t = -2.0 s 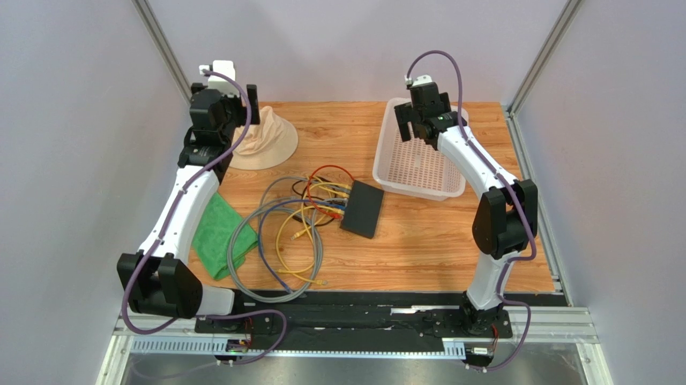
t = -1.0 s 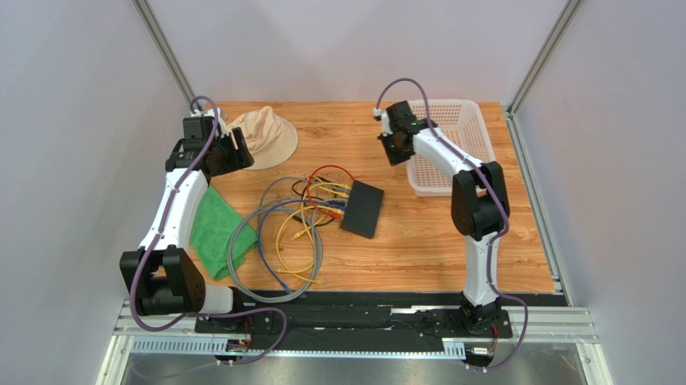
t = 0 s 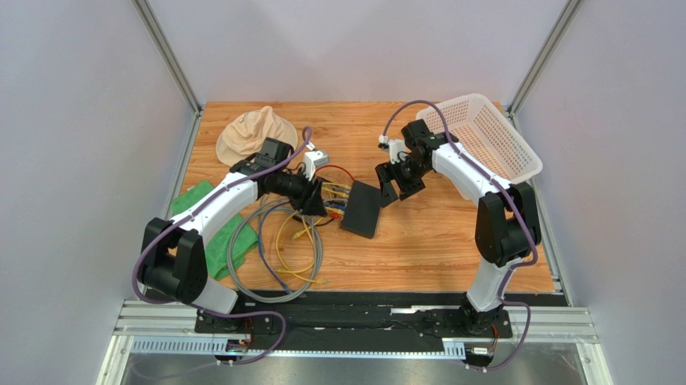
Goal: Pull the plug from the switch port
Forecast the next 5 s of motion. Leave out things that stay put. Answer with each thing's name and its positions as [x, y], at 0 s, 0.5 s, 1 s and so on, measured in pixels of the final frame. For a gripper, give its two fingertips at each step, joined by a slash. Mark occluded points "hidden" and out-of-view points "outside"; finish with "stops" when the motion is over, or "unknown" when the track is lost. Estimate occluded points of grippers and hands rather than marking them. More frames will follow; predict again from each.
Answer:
black network switch: [362, 209] [363, 208] [377, 203] stops
left gripper: [324, 210]/[312, 214] [340, 218]/[333, 226] [366, 214]/[357, 222] [343, 163]/[323, 167] [332, 137]/[317, 138] [335, 140]/[320, 141] [338, 155]/[325, 157] [350, 164]/[336, 163] [355, 171]/[342, 170] [353, 174]/[341, 172] [353, 177]/[340, 175]
right gripper: [386, 201]/[406, 198] [396, 205]/[409, 204] [410, 201]/[419, 200] [397, 180]/[411, 178] [384, 168]/[389, 166] [382, 189]/[387, 189] [382, 193]/[387, 193] [387, 172]/[394, 174] [383, 191]/[389, 191] stops

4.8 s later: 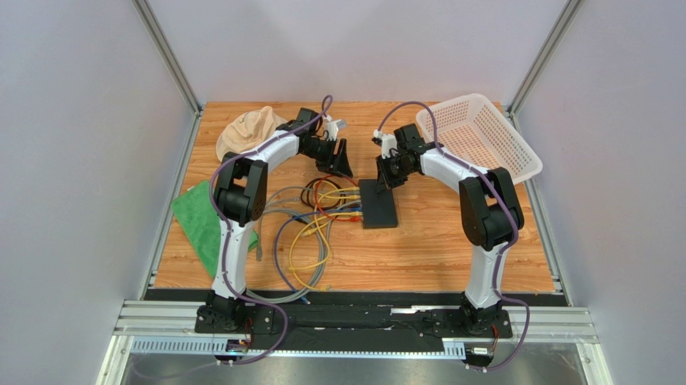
left gripper: [353, 176]/[340, 174] [354, 179]/[342, 177] [355, 183]/[345, 182] [358, 186]/[350, 185] [358, 186]/[350, 185] [358, 187]/[352, 187] [356, 187]/[352, 187] [355, 188]/[352, 188] [352, 188]/[349, 188] [347, 186]/[344, 186] [322, 174]/[319, 174]

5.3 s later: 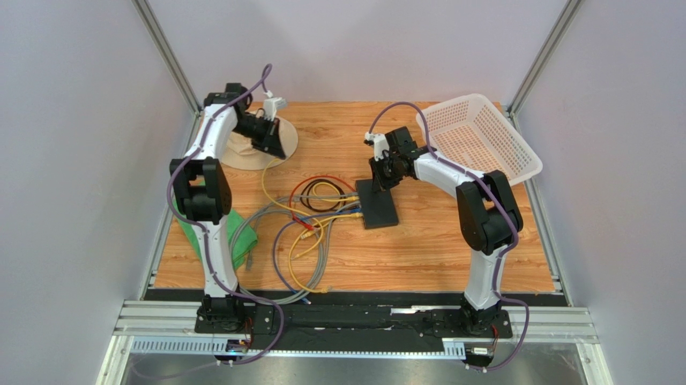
long yellow ethernet cable: [297, 212] [281, 206] [267, 203] stops
left gripper: [286, 158]/[283, 158] [251, 156]/[244, 154] [254, 143]/[243, 140] [303, 144]/[288, 144] [345, 169]/[331, 167] [351, 184]/[340, 182] [355, 189]/[346, 188] [355, 192]/[348, 192] stops

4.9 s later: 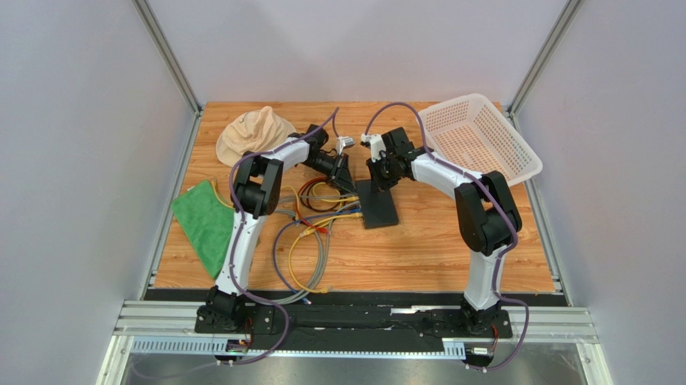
long yellow ethernet cable: [263, 203] [263, 203] [263, 203] [263, 203] [263, 203] [263, 202] [261, 199] [255, 191] stops
red ethernet cable: [319, 198] [319, 198] [319, 198] [319, 198] [319, 198] [316, 197] [312, 191] [304, 178] [305, 176] [316, 176] [319, 175]
left gripper: [355, 192]/[350, 192] [355, 191]/[352, 191] [354, 192]/[351, 192] [354, 192]/[351, 192] [348, 194]/[344, 194] [336, 195]/[333, 195] [319, 187]/[315, 186] [286, 169]/[281, 168] [291, 155]/[285, 153] [338, 184]/[332, 183] [352, 190]/[345, 188]

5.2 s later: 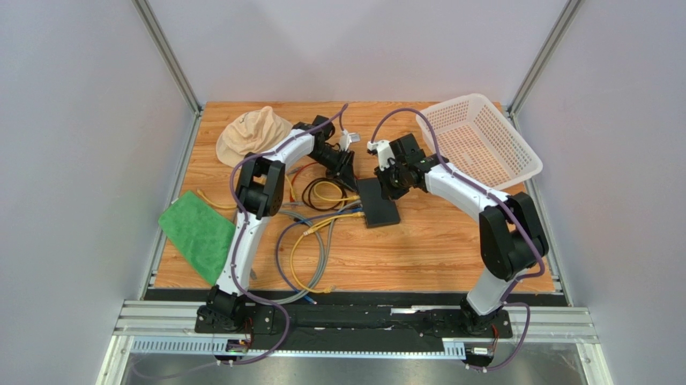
short yellow ethernet cable: [329, 199] [329, 199] [329, 199] [329, 199] [329, 199] [329, 199] [329, 199] [328, 200] [323, 202] [303, 196] [296, 198]
left gripper: [356, 190]/[348, 188] [356, 193]/[347, 191] [356, 194]/[349, 193] [357, 195]/[351, 195] [358, 197]/[352, 196] [358, 197]/[354, 197] [357, 198]/[354, 198] [356, 199]/[352, 199] [347, 204]/[344, 204] [311, 166]/[308, 166] [293, 145]/[284, 145]

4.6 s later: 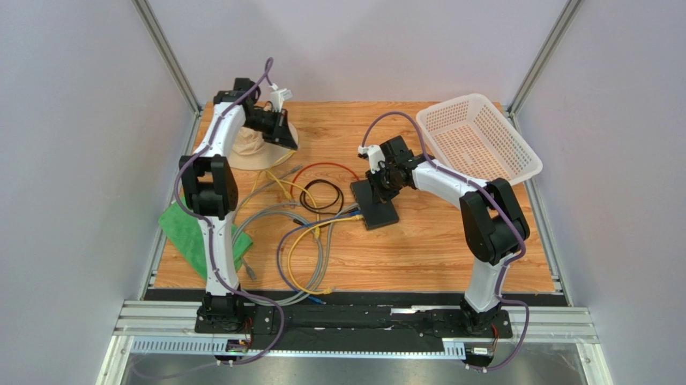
short yellow ethernet cable: [296, 192] [297, 200] [295, 206] stops
left gripper: [298, 150]/[295, 150] [291, 143]/[280, 143] [320, 154]/[311, 153] [347, 182]/[342, 181] [353, 192]/[344, 191] [356, 194]/[347, 193] [359, 198]/[352, 197] [362, 203]/[356, 201] stops

